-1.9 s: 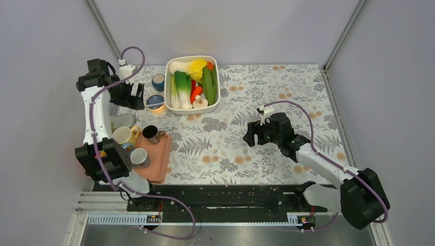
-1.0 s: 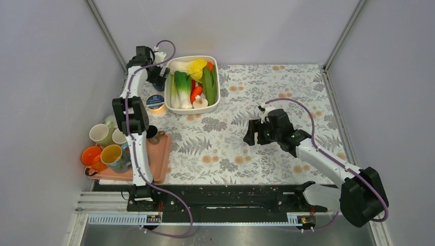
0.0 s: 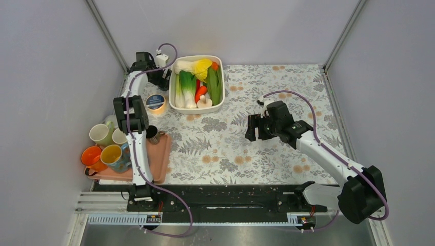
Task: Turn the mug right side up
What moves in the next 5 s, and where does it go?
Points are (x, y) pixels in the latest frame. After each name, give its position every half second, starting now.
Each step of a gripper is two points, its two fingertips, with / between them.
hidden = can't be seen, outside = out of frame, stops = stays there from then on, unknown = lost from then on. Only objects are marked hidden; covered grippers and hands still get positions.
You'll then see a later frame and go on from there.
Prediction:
blue mug: (163, 84) (164, 99) (161, 109) (159, 108) (157, 107) (154, 106) (152, 103) (156, 98) (181, 90) (200, 92) (212, 96)
tape roll with blue label: (156, 103) (152, 111) (146, 120) stops
robot's left gripper: (158, 79)/(169, 85) (156, 93)/(166, 101) (154, 99)/(161, 111) (169, 95)/(172, 104) (166, 98)/(168, 107) (165, 102)/(166, 105) (165, 101)/(165, 102) (163, 90)/(164, 91) (191, 76)/(193, 76) (210, 79)/(211, 79) (210, 82)/(218, 83)
robot's right gripper: (246, 136)/(260, 133) (246, 136)/(260, 133) (246, 136)/(260, 133) (247, 136)/(261, 133) (248, 137)/(262, 134) (248, 137)/(262, 134) (248, 136)/(262, 132) (242, 130)/(257, 127) (218, 112)/(230, 111) (202, 94)/(208, 94) (209, 99)/(210, 98)

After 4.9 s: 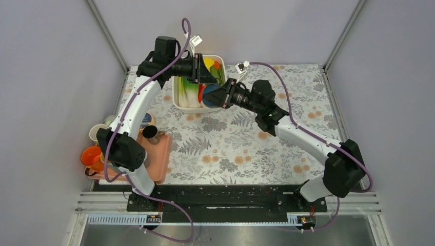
blue mug: (212, 96) hidden hidden hidden hidden (220, 156) (220, 156) (219, 155) (202, 150) (172, 144) (160, 148)
robot's left gripper: (215, 81)/(217, 81) (194, 83)/(207, 89) (213, 109)/(223, 124) (204, 112)/(215, 126) (200, 115)/(212, 127) (195, 106)/(208, 114) (215, 127)/(220, 142) (218, 138)/(219, 153) (213, 144)/(213, 145) (167, 139)/(167, 140) (152, 145)/(153, 146)
robot's right gripper: (204, 96)/(205, 96) (223, 134)/(224, 132) (221, 140)/(221, 138) (222, 157)/(222, 155) (224, 166)/(223, 164) (220, 160)/(219, 144) (265, 135)/(280, 133) (268, 136)/(283, 138) stops

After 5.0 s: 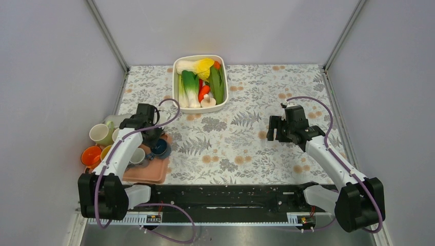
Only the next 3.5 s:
robot's left gripper: (152, 145)/(153, 146) (149, 146)/(150, 146) (147, 146)/(148, 147) (145, 149)/(146, 150) (146, 148)/(151, 150) (143, 138)/(155, 143) (133, 118)/(156, 124) (144, 136)/(165, 139)
robot's right gripper: (267, 136)/(282, 137) (267, 136)/(282, 137) (267, 138)/(282, 138) (266, 138)/(281, 139) (266, 138)/(281, 139) (267, 138)/(282, 138) (280, 123)/(299, 124) (286, 128)/(305, 132)

